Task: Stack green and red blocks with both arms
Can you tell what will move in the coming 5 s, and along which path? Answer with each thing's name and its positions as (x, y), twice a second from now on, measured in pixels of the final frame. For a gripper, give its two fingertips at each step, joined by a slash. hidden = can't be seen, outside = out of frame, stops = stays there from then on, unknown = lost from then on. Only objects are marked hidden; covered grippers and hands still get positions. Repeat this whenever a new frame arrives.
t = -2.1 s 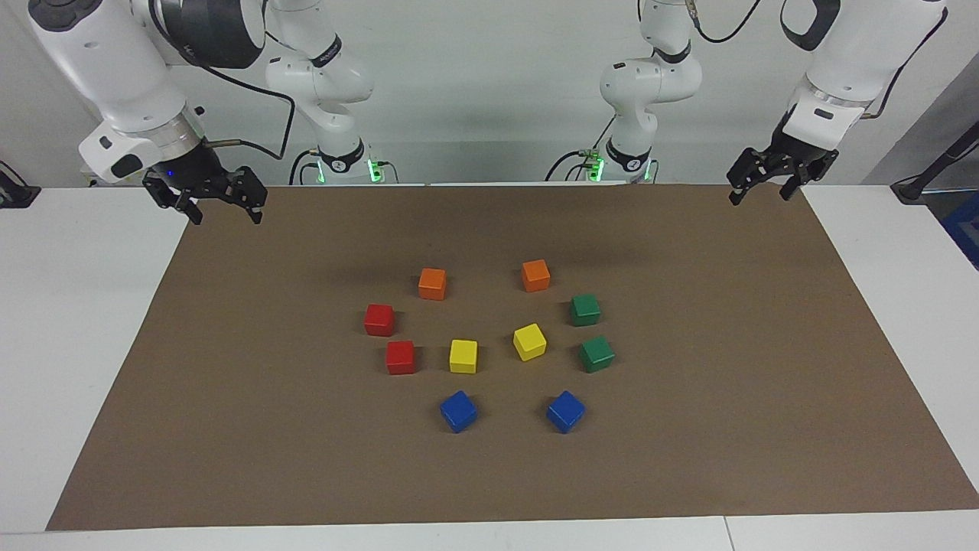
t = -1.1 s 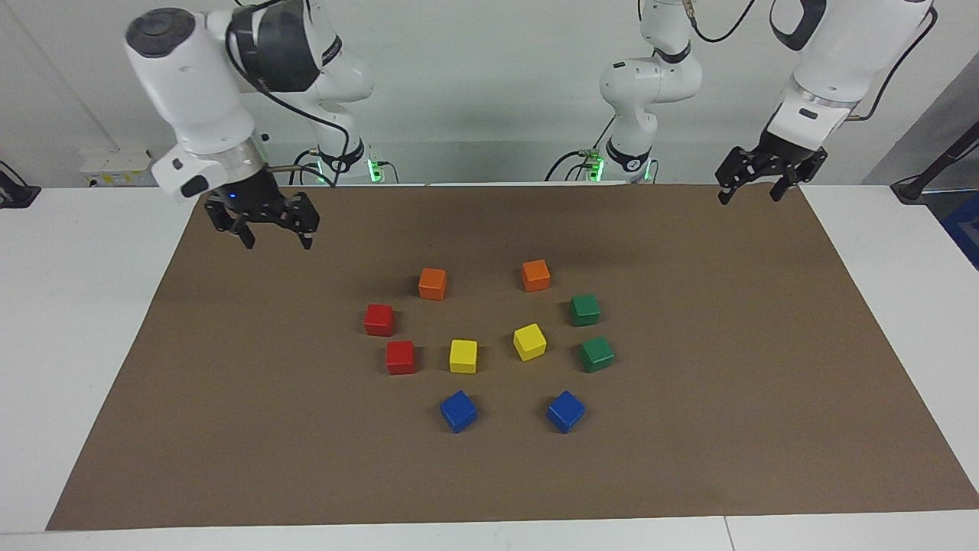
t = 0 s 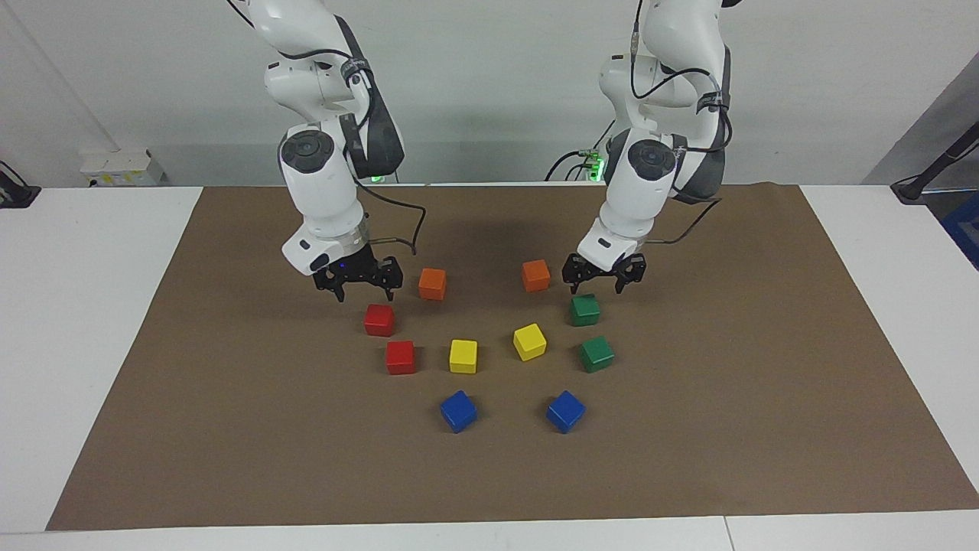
red block: (379, 320) (379, 320) (379, 320) (379, 320) (341, 323) (245, 333) (250, 344) (259, 347) stops
green block: (584, 309) (584, 309) (581, 311) (581, 311) (582, 310) (655, 301) (757, 296) (755, 309) stops
robot's left gripper: (575, 292)/(617, 292) (557, 301)/(596, 299) (561, 305)/(600, 303) (561, 310)/(596, 308) (568, 313)/(590, 312) (640, 302)/(663, 299) (756, 295)/(779, 292) (740, 311)/(763, 310) (741, 312)/(763, 311) (745, 303)/(785, 305) (694, 305)/(739, 301)
robot's right gripper: (343, 300)/(389, 299) (348, 310)/(391, 309) (351, 316)/(393, 315) (365, 324)/(396, 324) (323, 328)/(349, 325) (230, 337)/(258, 334) (236, 349)/(263, 345) (245, 350)/(271, 346) (246, 352)/(275, 348) (224, 337)/(272, 331) (323, 314)/(373, 315)

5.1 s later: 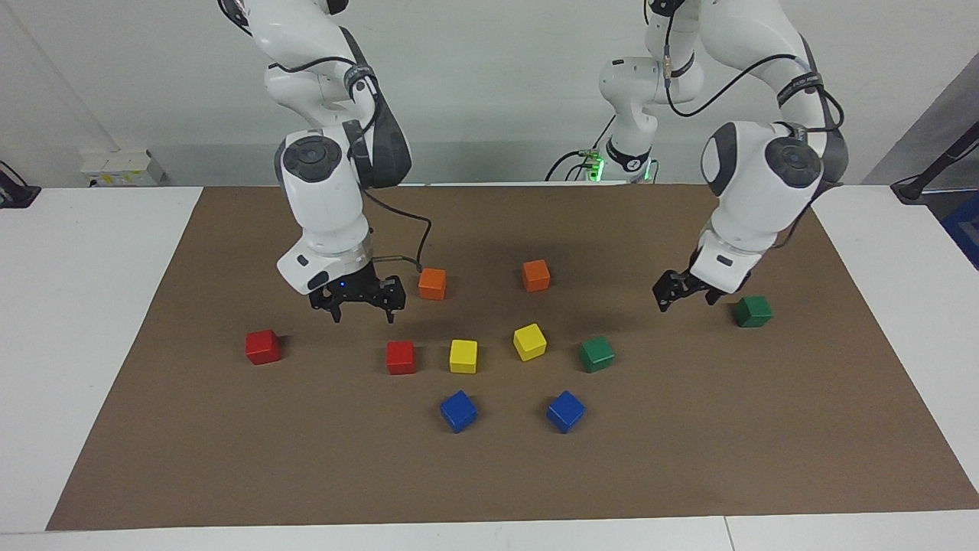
red block: (401, 357) (401, 357) (401, 357) (402, 358) (355, 350) (282, 342) (245, 342) (249, 336) stops
green block: (597, 354) (597, 354) (597, 354) (596, 355) (599, 355) (643, 339) (741, 299) (773, 291) (770, 296) stops
robot's left gripper: (665, 308)/(709, 301) (590, 336)/(627, 322) (583, 357)/(620, 341) (581, 365)/(618, 350) (587, 365)/(610, 356) (624, 350)/(647, 342) (734, 299)/(760, 297) (761, 294)/(786, 295) (757, 298)/(781, 299) (758, 304)/(781, 304) (755, 309)/(779, 309)
robot's right gripper: (339, 320)/(388, 320) (366, 341)/(412, 345) (379, 356)/(424, 359) (383, 361)/(426, 363) (381, 359)/(406, 359) (246, 343)/(276, 338) (240, 351)/(269, 345) (236, 342)/(264, 337) stops

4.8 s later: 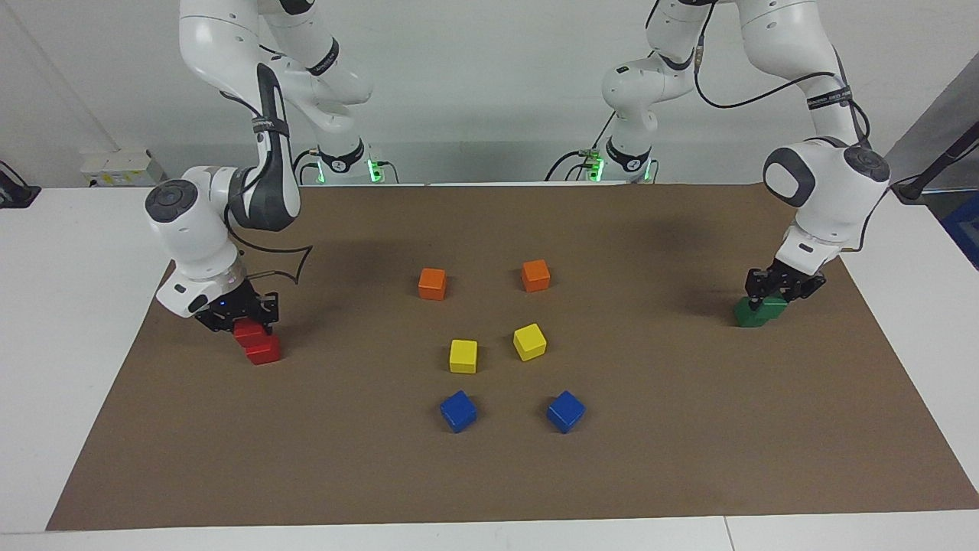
robot's left gripper: (756, 308)/(780, 308) (755, 309)/(779, 309) (747, 306)/(783, 305) (754, 295)/(796, 296) (779, 264)/(826, 266) (763, 220)/(811, 220) (761, 201)/(809, 199) (758, 193)/(807, 191) stops
robot's right gripper: (240, 337)/(267, 333) (240, 336)/(268, 332) (242, 336)/(269, 332) (241, 338)/(268, 334) (241, 339)/(269, 334) (240, 339)/(271, 334) (228, 338)/(276, 330) (210, 301)/(264, 296) (225, 217)/(278, 215) (216, 211)/(271, 209) (205, 214)/(261, 212)

